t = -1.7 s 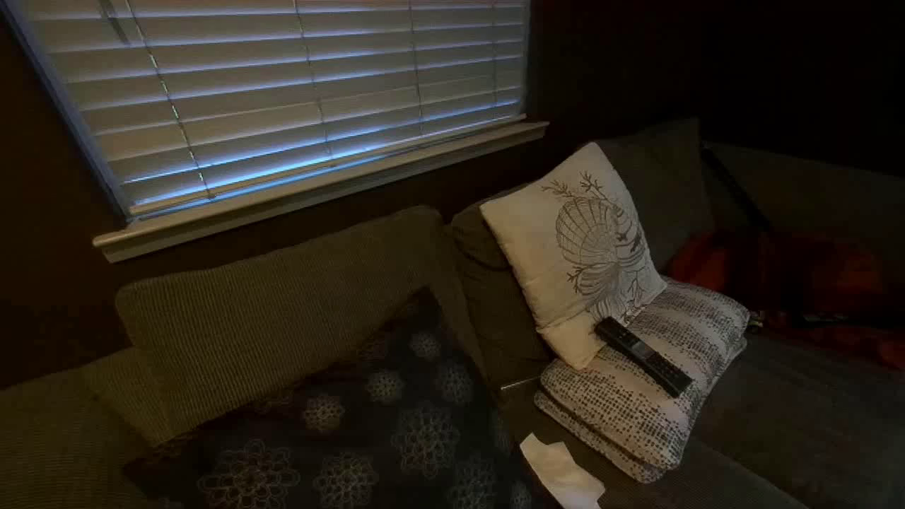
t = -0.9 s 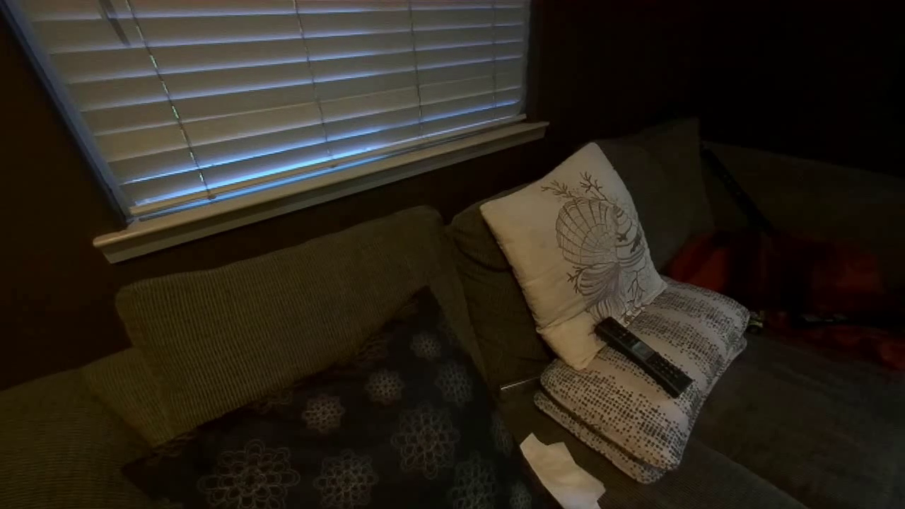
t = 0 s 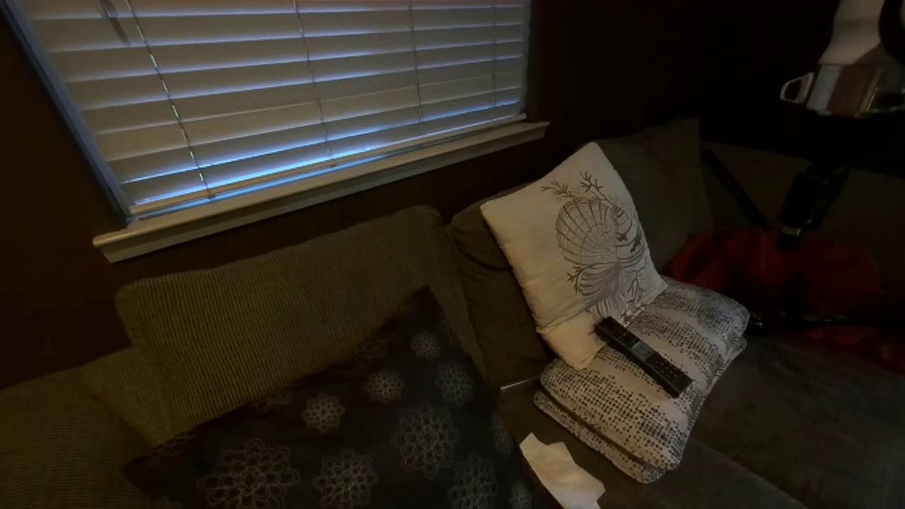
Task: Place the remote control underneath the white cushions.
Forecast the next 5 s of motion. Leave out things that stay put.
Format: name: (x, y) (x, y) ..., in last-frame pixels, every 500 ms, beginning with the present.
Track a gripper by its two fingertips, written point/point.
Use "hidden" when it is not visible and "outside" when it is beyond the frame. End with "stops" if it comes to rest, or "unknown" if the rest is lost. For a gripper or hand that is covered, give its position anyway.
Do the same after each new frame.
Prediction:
gripper: (807, 227)/(785, 247) (745, 251)/(719, 271) (709, 273)/(683, 291) (704, 283)/(679, 301) (696, 318)/(673, 337) (683, 331)/(663, 354) (663, 335)/(644, 357) (650, 341)/(633, 360) (641, 344)/(624, 362) (636, 348)/(623, 362) (635, 349)/(624, 361)

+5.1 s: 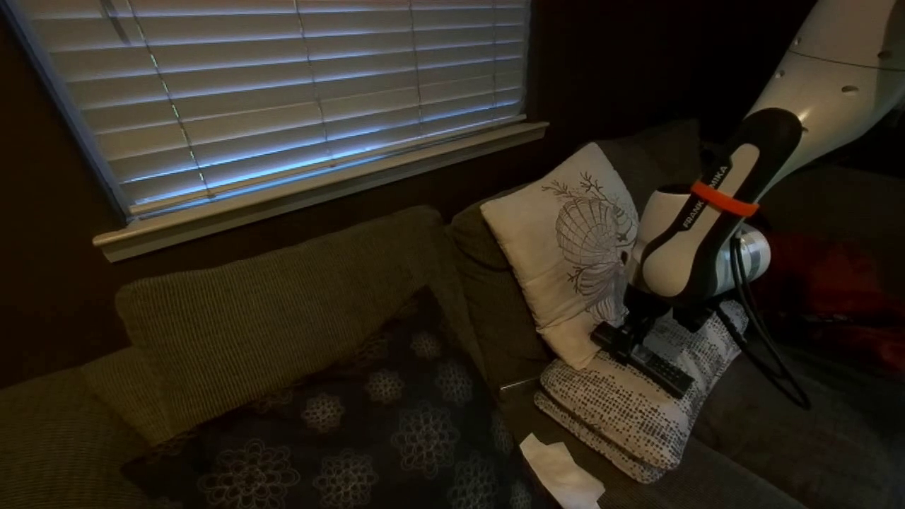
black remote control: (642, 359) (662, 366) (715, 381) (764, 399) (808, 415) (821, 421) (817, 431) (814, 439) (782, 434) (756, 427) (742, 420)
gripper: (634, 348)/(624, 360) (651, 356)/(640, 366) (706, 373)/(694, 381) (759, 388)/(740, 395) (801, 407)/(780, 414) (806, 412)/(784, 418) (806, 422)/(784, 429) (809, 431)/(787, 439) (780, 424)/(761, 434) (748, 411)/(731, 421) (736, 404)/(721, 416)

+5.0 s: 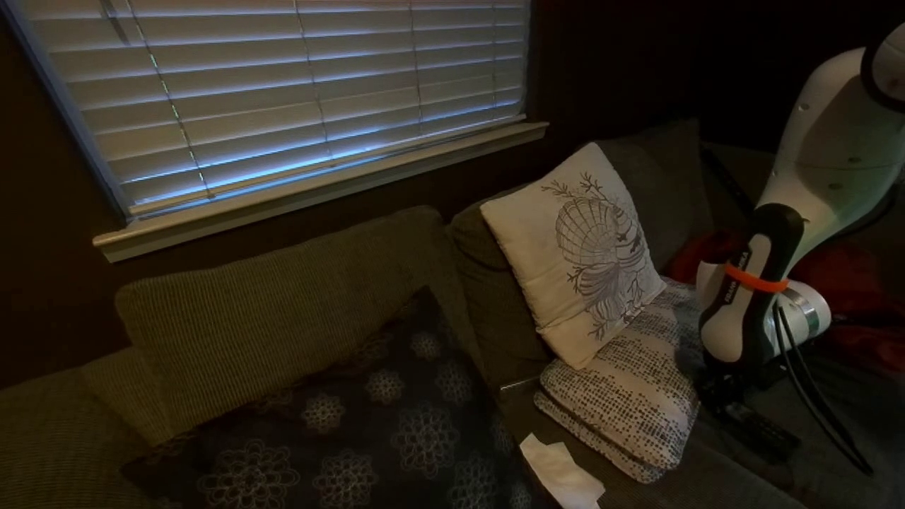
black remote control: (742, 420) (739, 415) (727, 403) (715, 393) (710, 387) (709, 388) (711, 393) (713, 399) stops
gripper: (736, 404)/(721, 416) (728, 398)/(715, 411) (718, 387)/(706, 402) (710, 379)/(697, 393) (703, 369)/(691, 383) (701, 367)/(688, 381) (700, 355)/(680, 376) (704, 355)/(683, 379) (710, 362)/(689, 385) (711, 377)/(691, 399) (717, 385)/(697, 408)

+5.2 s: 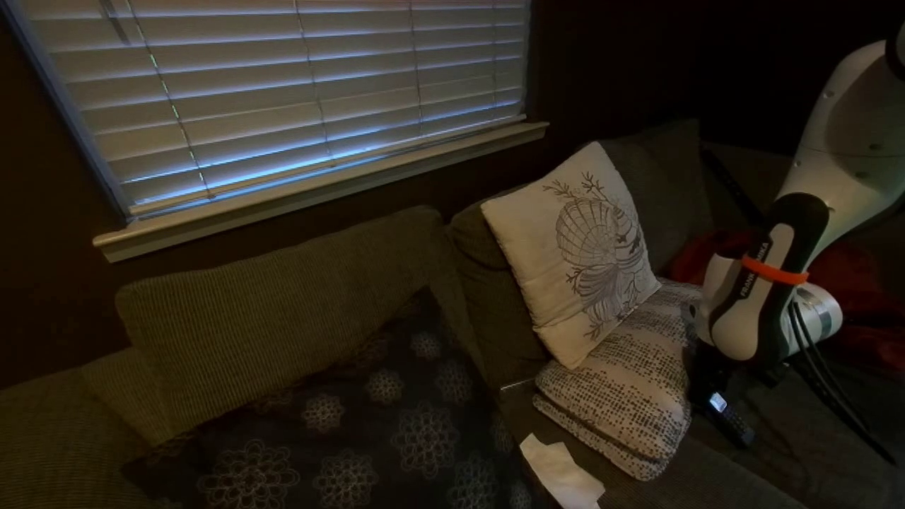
gripper: (719, 388)/(700, 411) (744, 404)/(725, 428) (780, 404)/(764, 430) (764, 398)/(753, 426) (759, 398)/(748, 426) (752, 395)/(744, 426) (732, 398)/(723, 429) (732, 405)/(722, 436) (733, 413)/(724, 443) (738, 414)/(728, 444) (744, 421)/(735, 444)

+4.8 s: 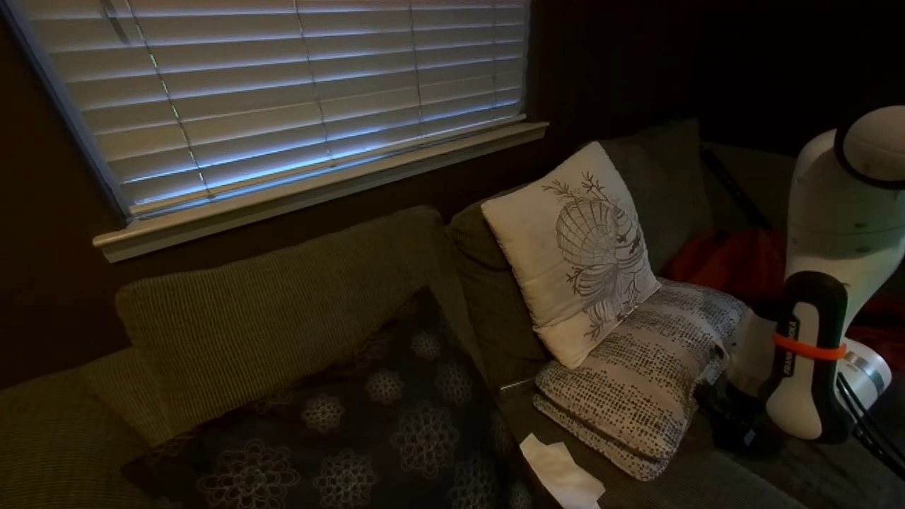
black remote control: (703, 397) (701, 396) (700, 394) (698, 391) (691, 385) (682, 378) stops
gripper: (743, 417)/(732, 445) (743, 424)/(736, 442) (749, 420)/(742, 439) (743, 407)/(735, 426) (728, 392)/(720, 411) (713, 388)/(705, 406) (705, 385)/(695, 401) (695, 372)/(683, 389) (708, 368)/(691, 394) (720, 372)/(705, 399) (753, 356)/(735, 383)

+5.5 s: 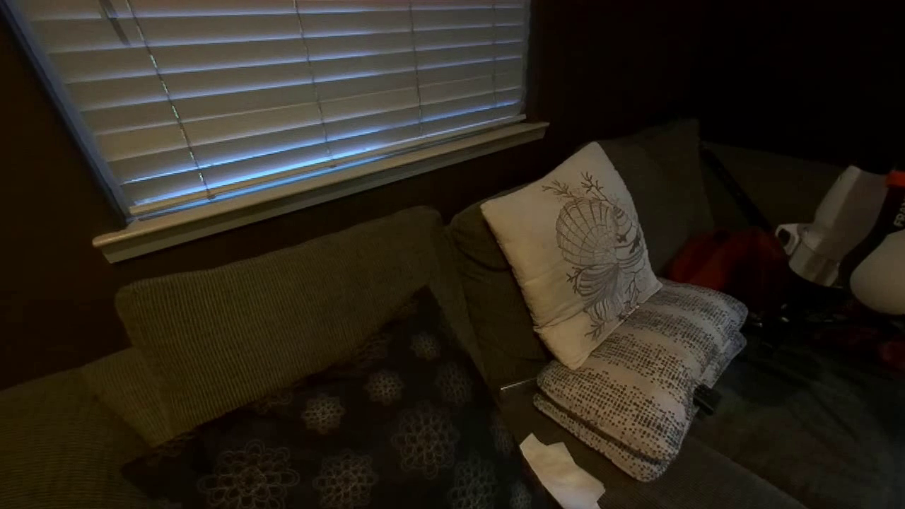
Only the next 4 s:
gripper: (787, 323)/(765, 349) (798, 299)/(775, 325) (814, 277)/(787, 302) (814, 270)/(786, 294) stops

